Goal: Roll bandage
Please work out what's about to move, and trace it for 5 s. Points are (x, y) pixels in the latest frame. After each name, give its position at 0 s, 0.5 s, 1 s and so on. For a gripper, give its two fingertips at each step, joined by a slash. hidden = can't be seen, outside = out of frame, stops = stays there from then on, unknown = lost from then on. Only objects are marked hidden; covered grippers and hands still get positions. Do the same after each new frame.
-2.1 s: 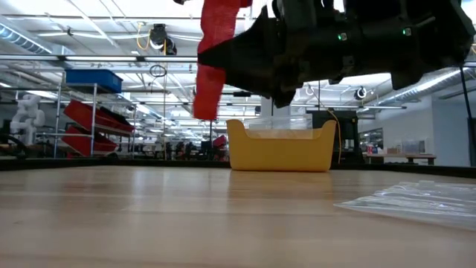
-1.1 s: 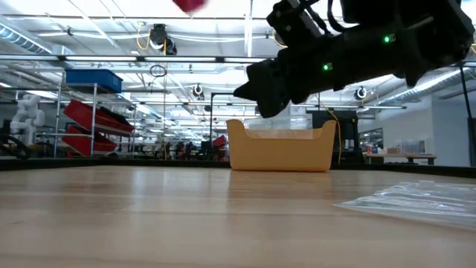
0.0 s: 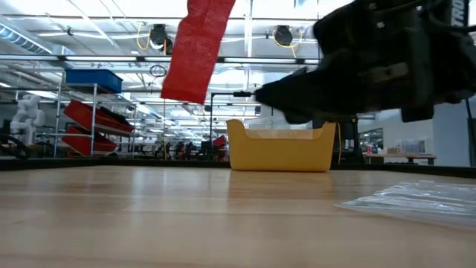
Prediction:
red bandage: (199, 39) (210, 51) (221, 63) (229, 65) (240, 52) (246, 32) (245, 21) (242, 24) (241, 24) stops
robot's left gripper: outside outside (239, 10)/(239, 10) (244, 22)/(245, 21) outside outside (244, 20)/(243, 19) (245, 33)/(245, 33) stops
robot's right gripper: (264, 86)/(257, 90) (236, 127)/(236, 129) (224, 81)/(226, 98) (205, 75)/(206, 77) (236, 81)/(236, 81) (250, 62)/(250, 62) (250, 13)/(250, 13) outside outside (237, 6)/outside outside

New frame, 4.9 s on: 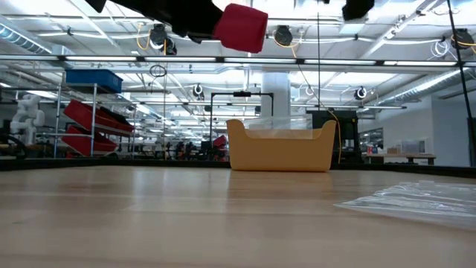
red bandage: (242, 28) (246, 25) (249, 31) (248, 33) (245, 34) (248, 42) (285, 131) (298, 155) (301, 156) (305, 159) (307, 162)
robot's left gripper: (247, 35)/(247, 35) (248, 38)/(248, 37) (249, 43)/(249, 40) (248, 46)/(249, 42) (248, 45)/(248, 42) (243, 45)/(243, 33) (212, 49)/(212, 40) stops
robot's right gripper: outside outside (275, 4)/(275, 21) (253, 15)/(253, 37) (246, 31)/(247, 32) (248, 25)/(248, 25) (285, 135)/(285, 135) (296, 150)/(296, 150) (307, 154)/(305, 154) (306, 151)/(296, 154) (327, 125)/(314, 130)

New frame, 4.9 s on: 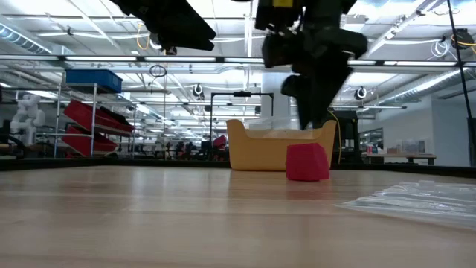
clear plastic zip bag: (424, 203) (424, 203) (424, 203) (424, 203) (424, 203) (424, 203) (427, 204) (411, 156) (384, 81) (376, 78) (360, 92)
robot's left gripper: (213, 48)/(214, 38) (216, 36)/(218, 27) (215, 25)/(215, 13) outside (214, 25)/(208, 13) (227, 78)/(227, 75) (225, 79)/(226, 78) (230, 73)/(228, 68) (241, 35)/(231, 20) (239, 19)/(225, 4) (241, 3)/outside
robot's right gripper: (311, 121)/(298, 128) (388, 117)/(364, 122) (385, 95)/(366, 94) (364, 55)/(363, 53) (402, 131)/(407, 135) (457, 177)/(466, 176) (473, 206)/(474, 205) (407, 108)/(407, 108) outside outside outside

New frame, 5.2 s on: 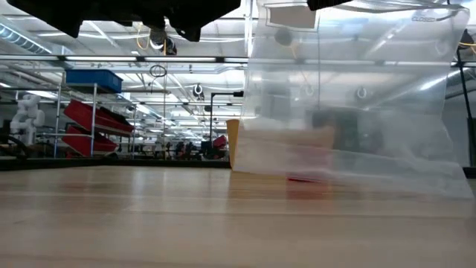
clear plastic zip bag: (353, 93) (339, 97) (330, 101) (336, 102) (342, 103) (339, 109) (323, 121) (310, 127) (297, 131) (309, 138) (306, 136)
robot's left gripper: outside outside (255, 27)/(247, 6) (260, 47)/(256, 33) (260, 47)/(259, 46) (259, 59)/(259, 59) (254, 73)/(254, 73) (253, 78)/(253, 78) (257, 73)/(257, 73) (255, 66)/(255, 61) (252, 59)/(250, 46)
robot's right gripper: (315, 2)/(315, 2) (301, 16)/(301, 16) (272, 44)/(272, 44) (267, 39)/(267, 39) (266, 38)/(266, 38) (280, 27)/(279, 17) (272, 63)/(268, 52) (282, 98)/(278, 91) (283, 93)/(283, 93) (284, 90)/(284, 90) (283, 89)/(283, 89)

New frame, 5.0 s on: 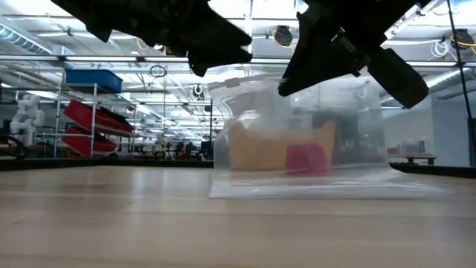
red bandage: (307, 162) (307, 162) (307, 162) (307, 162) (307, 162) (306, 162) (306, 162) (306, 162) (306, 162) (314, 162) (321, 162)
clear plastic zip bag: (306, 136) (290, 132) (274, 130) (279, 130) (249, 119) (238, 115) (243, 118) (241, 124) (222, 110) (234, 120) (245, 130)
robot's left gripper: (252, 59)/(250, 46) (260, 52)/(259, 37) (260, 72)/(260, 61) (254, 82)/(254, 81) (247, 59)/(247, 59) (225, 53)/(225, 53) (220, 81)/(220, 81) (228, 84)/(228, 84) (236, 46)/(236, 46) (230, 79)/(230, 79) (229, 90)/(229, 90)
robot's right gripper: (283, 89)/(283, 89) (268, 83)/(268, 83) (256, 77)/(256, 77) (253, 73)/(253, 73) (253, 95)/(253, 95) (239, 95)/(239, 94) (243, 68)/(245, 64) (248, 86)/(248, 78) (278, 110)/(278, 109) (273, 133)/(273, 133) (255, 117)/(256, 114)

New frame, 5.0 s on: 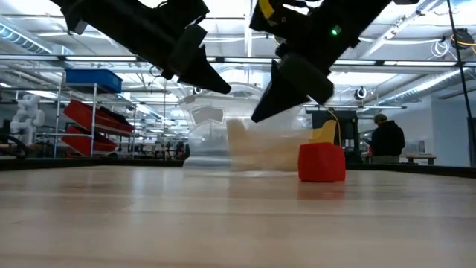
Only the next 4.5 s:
red bandage: (321, 162) (322, 162) (322, 162) (322, 162) (328, 163) (334, 163) (340, 163) (337, 157) (282, 101) (254, 79)
clear plastic zip bag: (245, 130) (248, 130) (249, 130) (249, 122) (244, 125) (237, 130) (233, 133) (232, 134) (233, 134) (222, 128)
robot's left gripper: (229, 90)/(229, 90) (229, 90)/(229, 90) (229, 90)/(229, 90) (225, 77)/(225, 77) (222, 86)/(222, 86) (216, 97)/(216, 97) (215, 99)/(215, 99) (216, 99)/(216, 99) (217, 99)/(217, 99) (229, 88)/(229, 88)
robot's right gripper: (255, 117)/(256, 114) (272, 83)/(272, 80) (355, 93)/(355, 86) (353, 131)/(357, 125) (309, 138)/(315, 133) (317, 142)/(320, 137) (330, 135)/(330, 135) (332, 164)/(332, 163) (272, 94)/(272, 94) (252, 68)/(252, 68)

